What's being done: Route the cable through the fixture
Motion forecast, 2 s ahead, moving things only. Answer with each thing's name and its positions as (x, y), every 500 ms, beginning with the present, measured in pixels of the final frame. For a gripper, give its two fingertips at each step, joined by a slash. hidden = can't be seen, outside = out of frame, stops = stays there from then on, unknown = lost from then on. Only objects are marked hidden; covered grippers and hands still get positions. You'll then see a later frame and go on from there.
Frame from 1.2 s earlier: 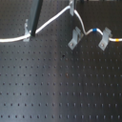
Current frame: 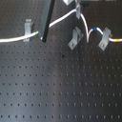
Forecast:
white cable: (68, 14) (67, 16) (64, 18) (62, 19) (61, 19)
robot gripper: (79, 18)/(79, 15) (76, 21)/(76, 17) (72, 24)/(73, 20) (69, 25)/(70, 22) (67, 26)/(68, 23)

